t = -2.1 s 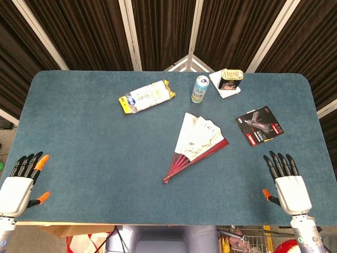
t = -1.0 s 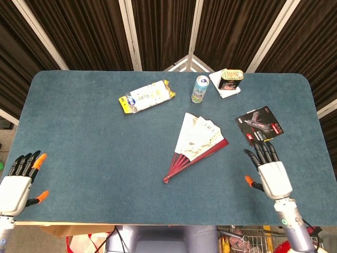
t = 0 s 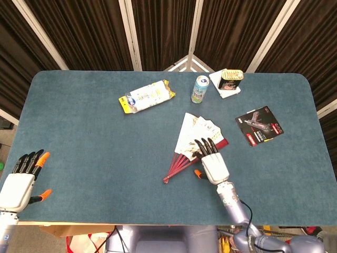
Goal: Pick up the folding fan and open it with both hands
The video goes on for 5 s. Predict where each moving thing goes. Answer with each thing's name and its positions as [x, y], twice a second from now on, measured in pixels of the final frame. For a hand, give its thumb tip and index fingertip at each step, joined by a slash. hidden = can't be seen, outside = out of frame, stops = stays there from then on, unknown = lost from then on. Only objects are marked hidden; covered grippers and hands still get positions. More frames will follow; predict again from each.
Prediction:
folding paper fan with red ribs: [195, 143] [195, 143] [195, 143] [195, 142] [196, 140] [196, 139] [195, 134] [193, 132] [189, 132] [182, 130] [174, 125]
left robot hand: [51, 190]/[49, 153] [50, 189]/[48, 152] [50, 189]/[48, 152] [50, 188]/[48, 152] [50, 188]/[48, 152] [51, 189]/[49, 152] [52, 189]/[50, 152] [54, 188]/[52, 151] [63, 177]/[61, 140] [82, 161]/[80, 124] [104, 154]/[104, 123]
right robot hand: [195, 170]/[193, 155] [189, 171]/[187, 157] [183, 171]/[183, 159] [182, 168]/[181, 160] [183, 164]/[181, 160] [184, 161]/[182, 157] [182, 151]/[181, 146] [181, 139]/[180, 134] [180, 130]/[178, 127] [176, 124]/[174, 120] [168, 119]/[166, 115]

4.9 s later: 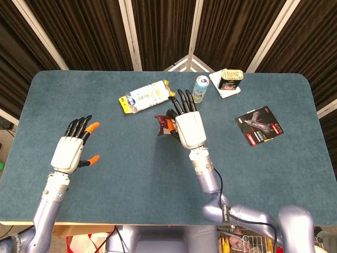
folding paper fan with red ribs: [175, 125] [168, 123] [167, 122] [167, 120] [165, 119] [166, 119] [166, 118] [166, 117] [172, 118] [178, 123] [183, 119]
left robot hand: [98, 156]/[98, 123] [125, 144]/[125, 123] [135, 137]/[135, 122] [143, 136]/[143, 123] [148, 135]/[147, 123] [149, 134]/[146, 124] [143, 131]/[141, 125] [134, 127]/[133, 124] [122, 122]/[121, 118] [116, 119]/[116, 116] [119, 114]/[118, 110]
right robot hand: [169, 120]/[168, 115] [162, 116]/[161, 112] [161, 114]/[159, 110] [159, 112]/[158, 108] [157, 111]/[155, 107] [159, 111]/[157, 107] [167, 111]/[165, 107] [179, 110]/[177, 107] [195, 111]/[193, 107] [207, 112]/[204, 107] [215, 110]/[213, 106]

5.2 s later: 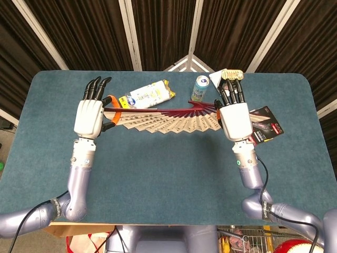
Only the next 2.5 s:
folding paper fan with red ribs: [185, 118] [186, 116] [186, 122] [177, 133] [166, 139] [164, 139]
left robot hand: [120, 112]/[119, 108] [126, 109]/[126, 106] [128, 116]/[129, 110] [126, 131]/[127, 114] [119, 141]/[121, 111] [108, 137]/[105, 99]
right robot hand: [219, 110]/[216, 105] [221, 108]/[218, 104] [223, 116]/[220, 107] [225, 130]/[218, 110] [226, 142]/[220, 118] [227, 145]/[221, 119]

